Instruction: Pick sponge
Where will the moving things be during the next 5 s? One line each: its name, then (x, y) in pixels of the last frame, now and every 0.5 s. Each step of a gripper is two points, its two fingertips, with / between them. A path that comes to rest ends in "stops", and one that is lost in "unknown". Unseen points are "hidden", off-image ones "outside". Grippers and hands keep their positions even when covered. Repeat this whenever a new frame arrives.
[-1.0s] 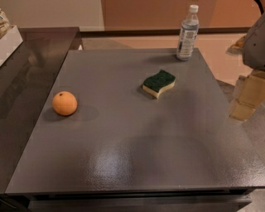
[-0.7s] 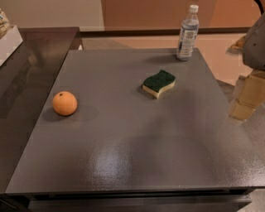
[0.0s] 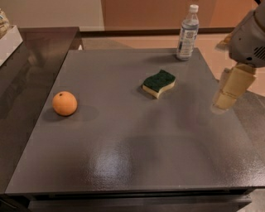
green and yellow sponge: (159, 84) (159, 84) (159, 84) (159, 84) (159, 84) (159, 84) (159, 84) (159, 84) (158, 84) (157, 83) (157, 75)
robot gripper: (217, 111)/(217, 48) (202, 104)/(206, 47) (187, 97)/(195, 47) (176, 93)/(186, 48) (168, 92)/(177, 54) (164, 94)/(173, 58) (160, 96)/(170, 61) (159, 96)/(166, 67) (158, 96)/(163, 72) (158, 93)/(162, 72) (158, 85)/(163, 63)

